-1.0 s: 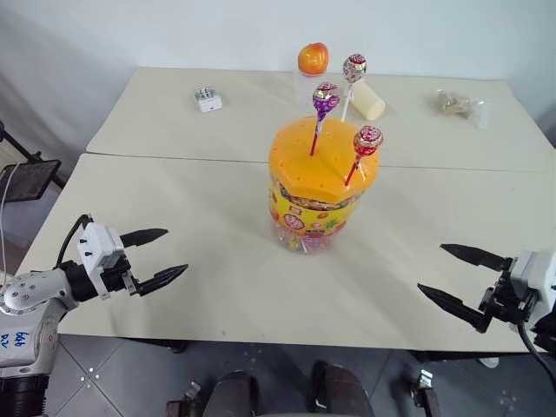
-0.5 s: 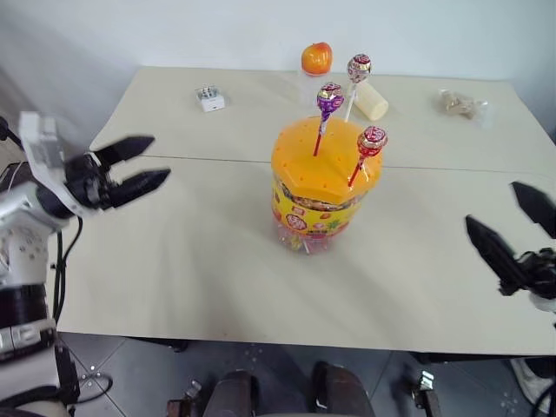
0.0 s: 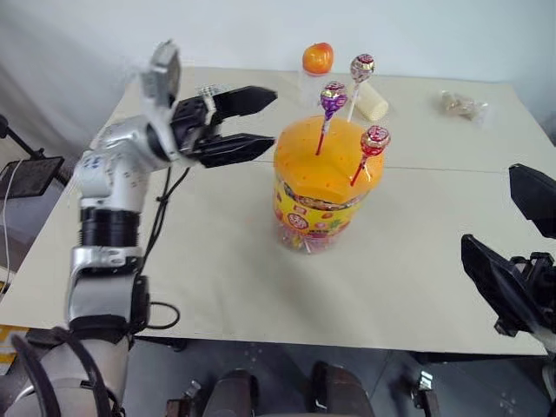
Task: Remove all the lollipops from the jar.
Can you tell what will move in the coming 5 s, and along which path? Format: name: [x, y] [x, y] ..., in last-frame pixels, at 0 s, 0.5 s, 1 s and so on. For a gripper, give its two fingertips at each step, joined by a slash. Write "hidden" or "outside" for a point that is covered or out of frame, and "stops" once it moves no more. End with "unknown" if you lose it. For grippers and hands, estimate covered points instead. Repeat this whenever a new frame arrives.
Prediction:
purple lollipop: [331, 109] [334, 109] [315, 50] [136, 180] [133, 245] [135, 259] stops
red lollipop: [372, 149] [374, 149] [371, 148] [365, 149] [377, 149] [366, 148] [368, 155] [417, 196] [467, 236] [462, 275] [447, 279]
brown lollipop with white stick: [360, 79] [363, 78] [362, 78] [354, 77] [368, 79] [355, 77] [347, 77] stops
left gripper: [278, 95]/[275, 140] [322, 117]/[322, 147] [326, 80]/[328, 84] [142, 193]/[142, 195] [134, 236]/[139, 244] [150, 171]/[168, 203] [218, 152]/[224, 195] [232, 175]/[234, 224] [247, 198]/[243, 253] [242, 187]/[243, 239] [218, 144]/[232, 184]
right gripper: [511, 167]/[463, 236] [516, 166]/[458, 234] [513, 161]/[456, 228] [376, 242]/[364, 327] [379, 227]/[368, 293] [398, 168]/[374, 216] [362, 163]/[340, 201] [412, 203]/[400, 227] [462, 244]/[459, 252] [466, 232]/[457, 243] [440, 128]/[416, 153]

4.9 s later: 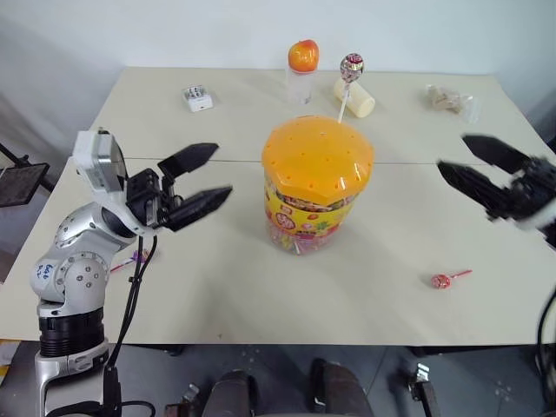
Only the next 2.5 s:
brown lollipop with white stick: [349, 78] [356, 78] [351, 74] [492, 12] [443, 253] [427, 262]
left gripper: [219, 146]/[233, 188] [213, 136]/[228, 169] [212, 129]/[229, 162] [246, 178]/[249, 235] [249, 197]/[246, 255] [240, 190]/[242, 246]
right gripper: [461, 137]/[437, 164] [354, 89]/[330, 109] [335, 100]/[330, 105] [457, 49]/[454, 54] [446, 268]/[444, 270] [452, 234]/[428, 264]

